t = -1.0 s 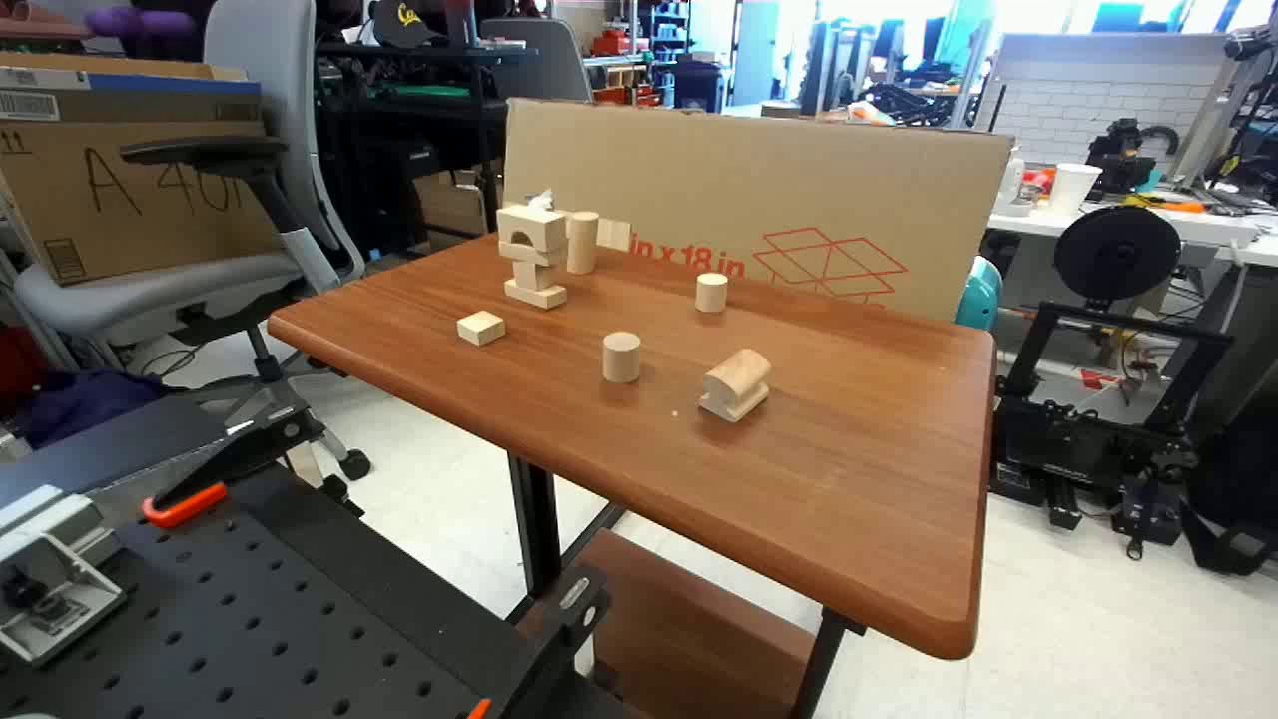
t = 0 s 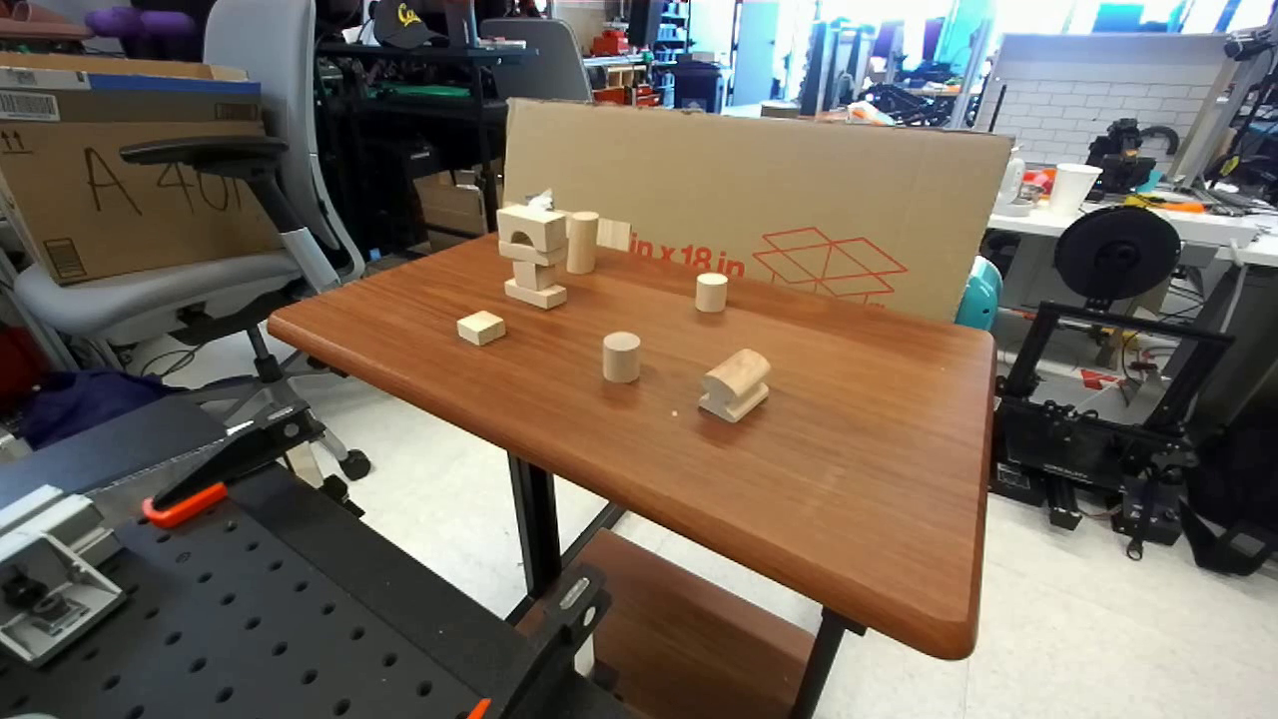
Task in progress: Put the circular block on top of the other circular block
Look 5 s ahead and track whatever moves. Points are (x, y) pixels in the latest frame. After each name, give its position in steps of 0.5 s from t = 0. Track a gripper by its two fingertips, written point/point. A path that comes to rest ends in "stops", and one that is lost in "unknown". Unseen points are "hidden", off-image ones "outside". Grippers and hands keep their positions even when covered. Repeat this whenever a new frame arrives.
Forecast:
short wooden cylinder block: (711, 294) (711, 294) (711, 294) (711, 294) (711, 294) (711, 294) (711, 294) (713, 292) (713, 275) (698, 249) (677, 271)
gripper: (638, 42)/(469, 2) (700, 96)/(566, 62) (797, 135)/(682, 107) (787, 182)/(692, 159) (766, 240)/(679, 217) (744, 274)/(663, 252) (742, 290)/(663, 270) (730, 298)/(688, 288) (728, 284)/(700, 278) (711, 231)/(677, 227) (700, 273)/(659, 268)

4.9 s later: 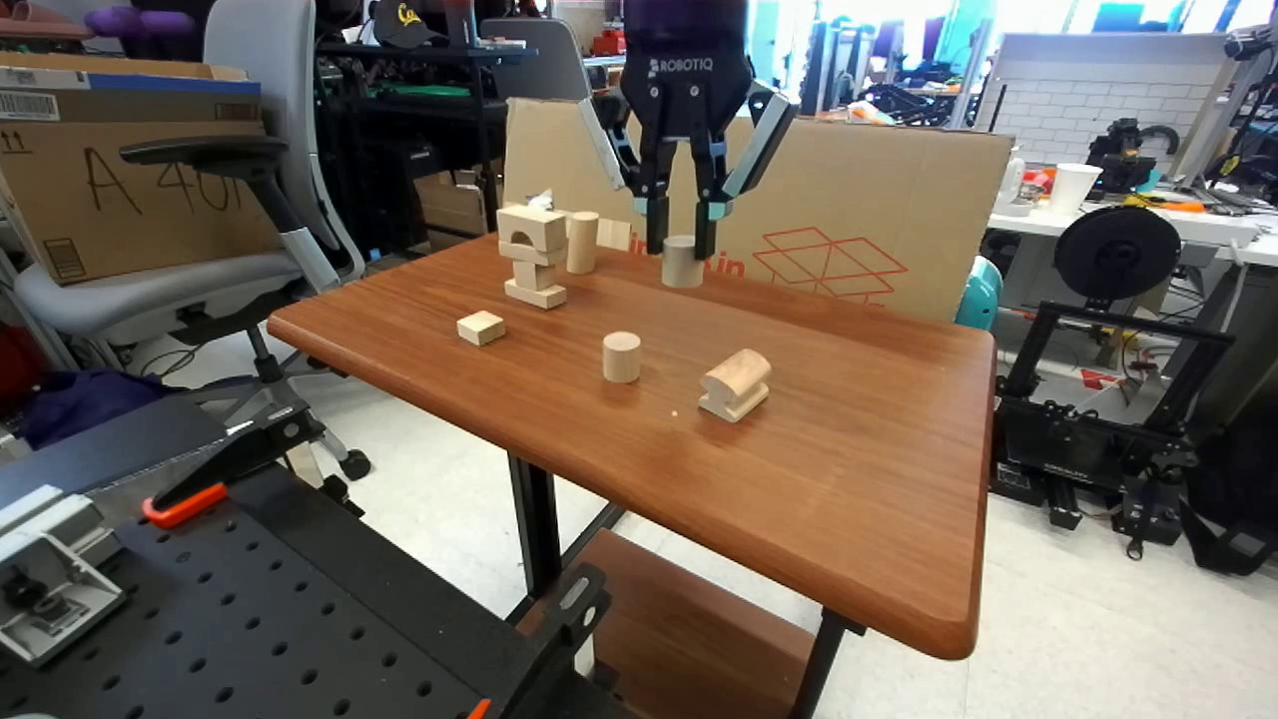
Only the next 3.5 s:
short wooden cylinder block: (683, 262) (660, 293) (639, 292) (630, 305) (621, 318) stops
gripper: (701, 258)/(661, 254) (676, 293)/(635, 288) (658, 287)/(619, 283) (652, 298)/(613, 294) (638, 313)/(600, 308) (641, 315)/(604, 309) (636, 317)/(600, 312) (658, 310)/(582, 300)

